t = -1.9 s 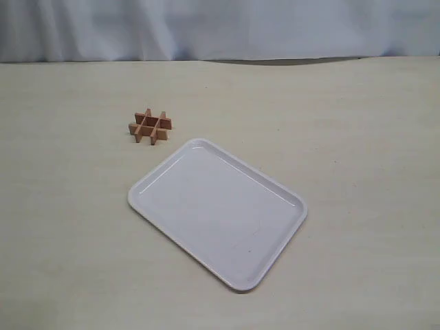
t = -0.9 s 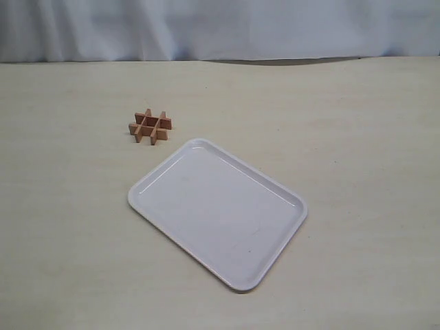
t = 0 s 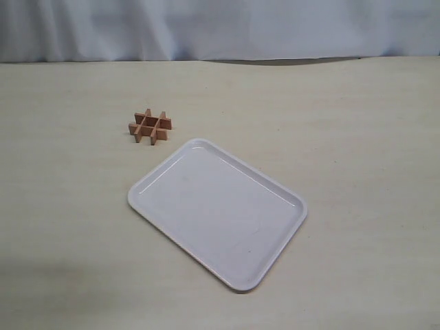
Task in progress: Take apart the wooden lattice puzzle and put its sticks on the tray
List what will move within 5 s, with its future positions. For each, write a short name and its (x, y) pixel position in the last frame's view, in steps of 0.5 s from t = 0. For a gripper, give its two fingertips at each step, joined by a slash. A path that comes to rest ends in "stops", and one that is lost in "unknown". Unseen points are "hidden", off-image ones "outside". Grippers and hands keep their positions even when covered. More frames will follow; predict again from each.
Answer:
notched wooden stick 1: (143, 126) (143, 126) (143, 126) (143, 126) (143, 126) (143, 126) (143, 126) (144, 126) (153, 124) (184, 123) (204, 143)
robot's left gripper: outside (57, 90)/(57, 90) (125, 112)/(125, 112) (121, 128)/(121, 128) (119, 133)/(140, 137) (128, 133)/(149, 137) (131, 136)/(152, 141) (128, 133)/(149, 137) (139, 138)/(141, 139) (132, 117)/(134, 118) (201, 164)/(202, 166)

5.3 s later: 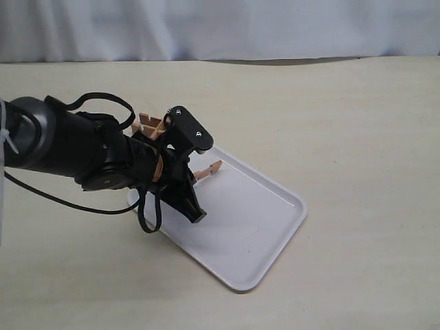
notched wooden stick 2: (161, 129) hidden (161, 129) (161, 129) (161, 129) (161, 129) (161, 128) (164, 127) (172, 144) (174, 179) (173, 181)
robot's left gripper: (189, 181)/(191, 184) (178, 153)/(201, 179) (131, 124)/(159, 141) (140, 133)/(166, 146) (145, 135)/(166, 145) (148, 136)/(164, 144) (151, 136)/(154, 137) (148, 130)/(150, 131) (164, 164)/(167, 166) (157, 174)/(176, 189) (129, 107)/(167, 120)

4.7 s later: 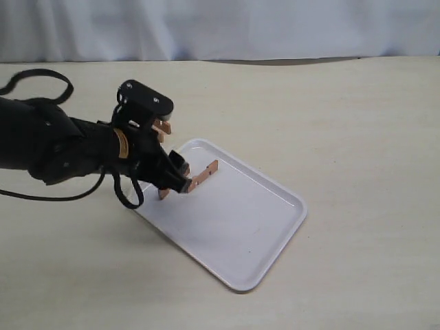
notched wooden stick 3: (149, 131) (149, 131) hidden hidden hidden hidden hidden hidden (236, 192) (239, 190) (239, 190)
robot's left gripper: (155, 156)/(183, 177) (118, 113)/(163, 127) (126, 119)/(169, 133) (127, 125)/(169, 139) (128, 125)/(169, 138) (134, 125)/(167, 136) (168, 117)/(199, 144) (222, 170)/(247, 208) (231, 148)/(259, 187) (227, 129)/(261, 173) (138, 85)/(182, 103)

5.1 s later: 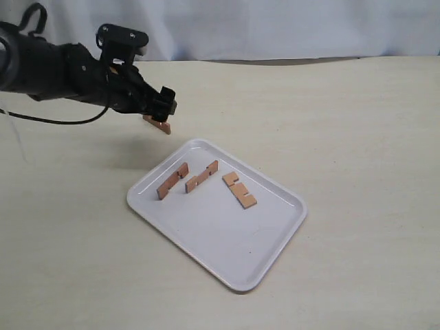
notched wooden stick 4: (157, 123) (157, 123) (157, 123) (157, 123) hidden hidden hidden hidden hidden hidden (233, 206)
robot's left gripper: (132, 93)/(176, 108) (142, 101)/(182, 119) (132, 95)/(169, 118) (133, 104)/(170, 126) (133, 105)/(171, 125) (133, 108)/(173, 122) (141, 108)/(181, 122) (141, 112)/(180, 127) (150, 98)/(183, 113) (228, 185)/(248, 222) (222, 172)/(248, 211)

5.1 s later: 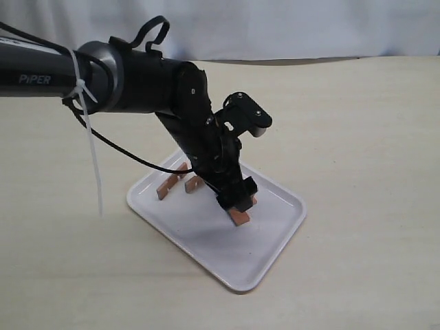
robot's left gripper: (222, 171)/(248, 210) (226, 149)/(228, 151) (178, 110)/(178, 110) (30, 76)/(30, 76) outside outside outside outside outside outside outside

